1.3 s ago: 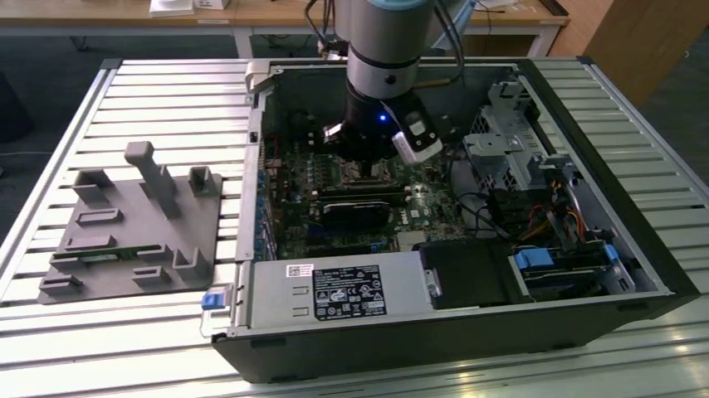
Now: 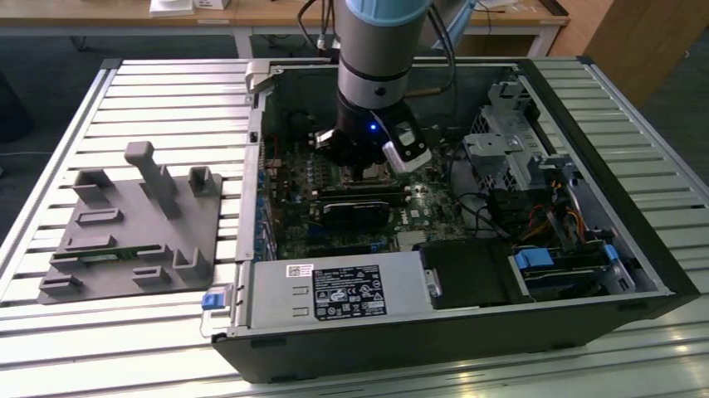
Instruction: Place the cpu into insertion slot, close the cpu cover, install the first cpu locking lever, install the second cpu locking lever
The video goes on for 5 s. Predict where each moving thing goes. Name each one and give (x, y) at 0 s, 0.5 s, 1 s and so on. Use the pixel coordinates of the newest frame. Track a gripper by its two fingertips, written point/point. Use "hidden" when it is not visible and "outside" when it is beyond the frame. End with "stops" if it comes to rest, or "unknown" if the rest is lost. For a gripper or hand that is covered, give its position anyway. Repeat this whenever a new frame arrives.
gripper: (356, 182)/(355, 183) (352, 184)/(352, 184) (351, 186)/(351, 186) (351, 189)/(351, 189) (350, 187)/(349, 187) (348, 189)/(347, 189) (346, 191)/(345, 191) stops

